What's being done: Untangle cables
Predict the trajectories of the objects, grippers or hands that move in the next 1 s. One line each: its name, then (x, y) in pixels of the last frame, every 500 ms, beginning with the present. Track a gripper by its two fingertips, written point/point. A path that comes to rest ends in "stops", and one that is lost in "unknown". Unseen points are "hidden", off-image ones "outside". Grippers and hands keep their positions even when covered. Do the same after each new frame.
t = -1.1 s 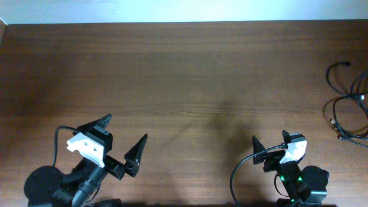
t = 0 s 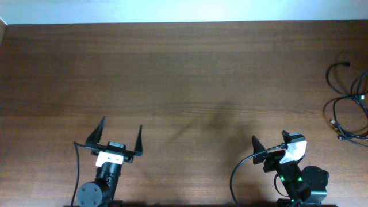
robot's left gripper: (106, 116)/(140, 125) (102, 125)/(134, 128) (102, 125)/(134, 128)

